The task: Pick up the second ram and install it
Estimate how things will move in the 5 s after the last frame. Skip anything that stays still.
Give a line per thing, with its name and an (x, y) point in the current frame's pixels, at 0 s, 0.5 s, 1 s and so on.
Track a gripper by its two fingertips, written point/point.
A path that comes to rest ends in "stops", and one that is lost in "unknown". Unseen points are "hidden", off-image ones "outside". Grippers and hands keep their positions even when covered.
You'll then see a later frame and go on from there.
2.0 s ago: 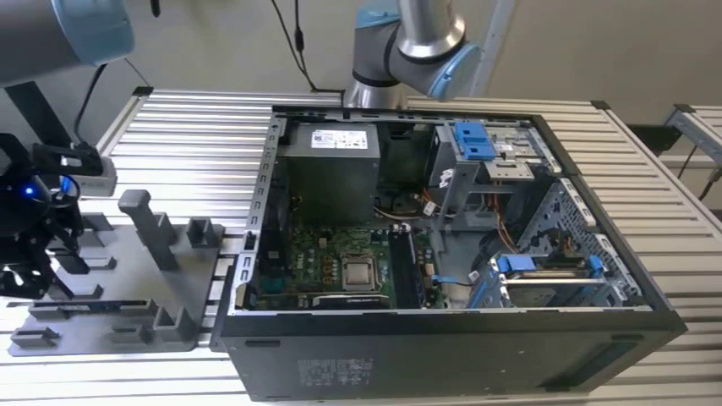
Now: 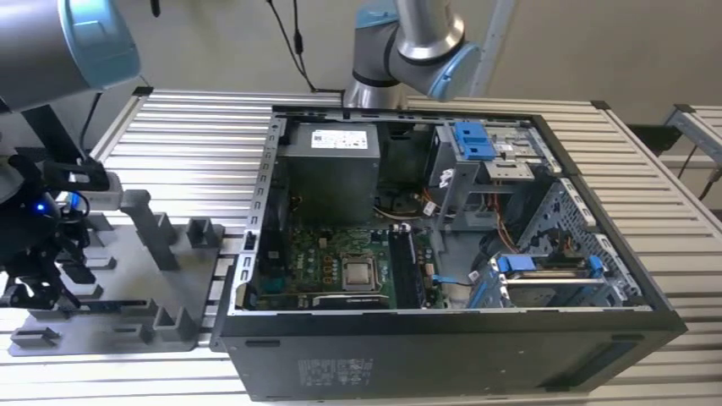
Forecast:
gripper: (87, 287)/(75, 311) (87, 288)/(75, 312) (88, 289)/(76, 312) (89, 291)/(77, 315) (91, 294)/(80, 318) (96, 297)/(85, 321) (97, 299)/(87, 322) (97, 299)/(87, 323) (97, 299)/(87, 323) (95, 305)/(90, 318) (93, 309)/(92, 313)

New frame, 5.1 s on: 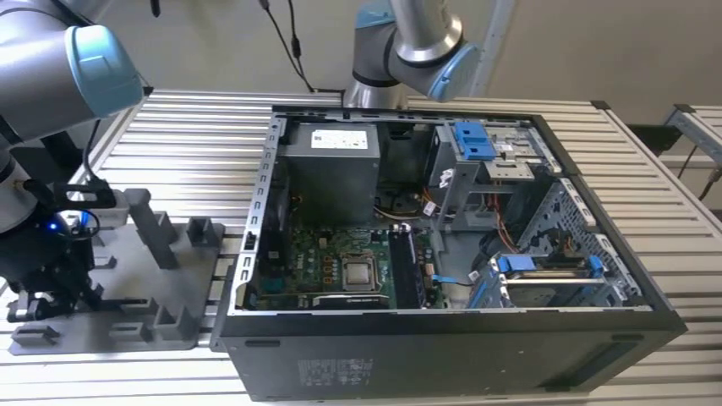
RAM stick: (91, 306) (91, 306) (91, 305) (90, 304) (89, 302) (87, 299) (85, 297) (82, 295) (80, 292) (77, 290) (75, 288)
gripper: (93, 310)/(92, 313) (93, 310)/(92, 313) (93, 309)/(92, 312) (92, 309)/(91, 312) (90, 307)/(89, 310) (87, 303)/(86, 306) (84, 300)/(83, 303) (82, 298)/(80, 301) (80, 296)/(78, 299) stops

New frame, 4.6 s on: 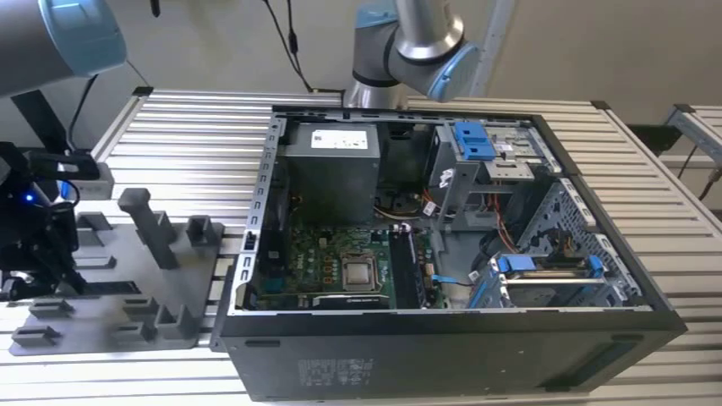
RAM stick: (77, 290) (74, 287) (72, 285) (70, 282) (67, 279) (64, 276) (61, 273) (58, 270) (56, 267) (53, 264) (50, 262)
gripper: (78, 294)/(76, 297) (76, 292)/(74, 295) (73, 289)/(72, 292) (70, 286)/(69, 289) (68, 283)/(66, 286) (64, 280)/(63, 283) (62, 277)/(60, 281) (59, 275)/(57, 278) (56, 272)/(55, 275) (54, 269)/(52, 273) (51, 266)/(49, 270)

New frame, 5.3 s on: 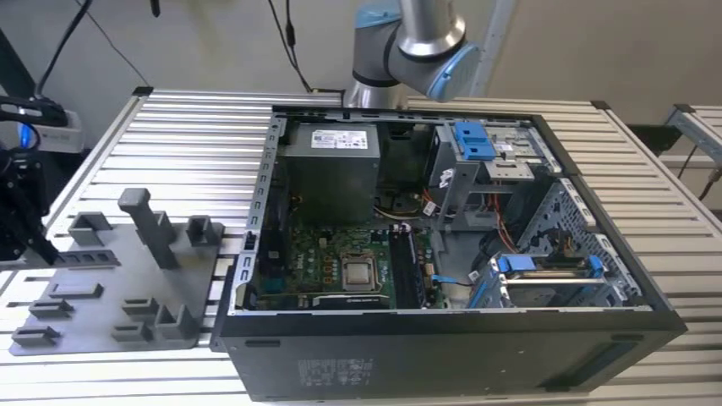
RAM stick: (49, 261) (45, 256) (42, 253) (39, 250) (36, 246) (34, 244) (31, 241) (29, 238) (26, 236) (24, 234) (22, 231)
gripper: (49, 265)/(47, 268) (45, 261)/(43, 264) (42, 258)/(40, 261) (39, 254)/(37, 258) (35, 251)/(33, 255) (33, 249)/(31, 252) (30, 246)/(28, 250) (28, 244)/(26, 248) (25, 242)/(23, 245) (23, 239)/(20, 243) (20, 237)/(18, 240)

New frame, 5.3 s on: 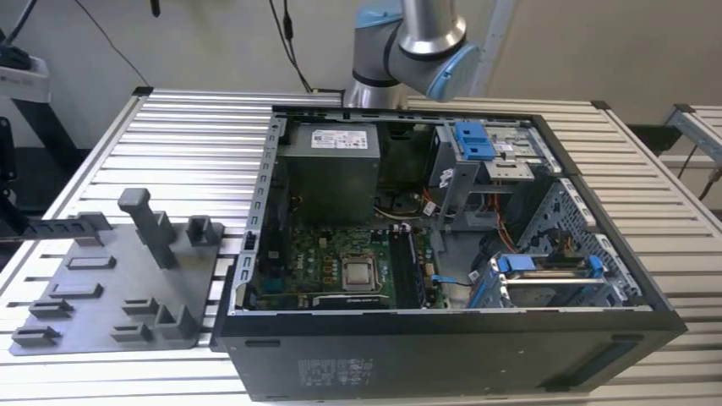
RAM stick: (20, 230) (17, 227) (15, 224) (11, 221) (8, 218) (5, 215) (3, 212) (2, 208) (1, 205) (0, 201) (0, 196)
gripper: (18, 235)/(16, 238) (14, 232)/(12, 235) (11, 228)/(9, 232) (8, 226)/(6, 229) (5, 223)/(3, 226) (3, 220)/(0, 224) outside outside outside outside outside

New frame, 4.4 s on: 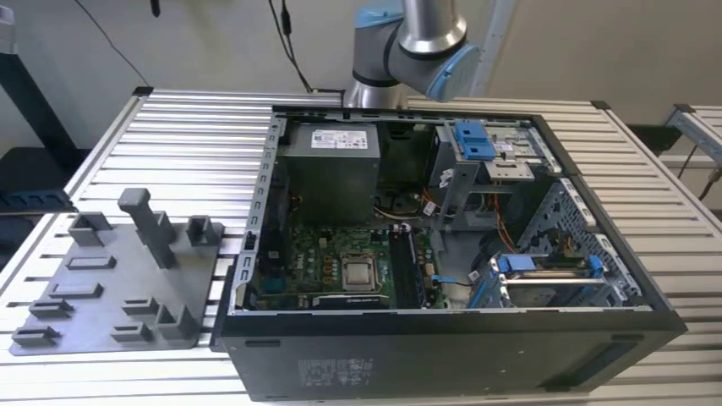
RAM stick: (0, 202) (0, 197) (0, 193) (0, 188) (0, 186) (0, 185) (13, 185) (31, 185) (55, 185) (80, 185) (99, 185)
gripper: outside outside outside outside outside outside outside (26, 189)/(23, 192) (53, 188)/(50, 192) (77, 188)/(75, 191) (101, 188)/(99, 191)

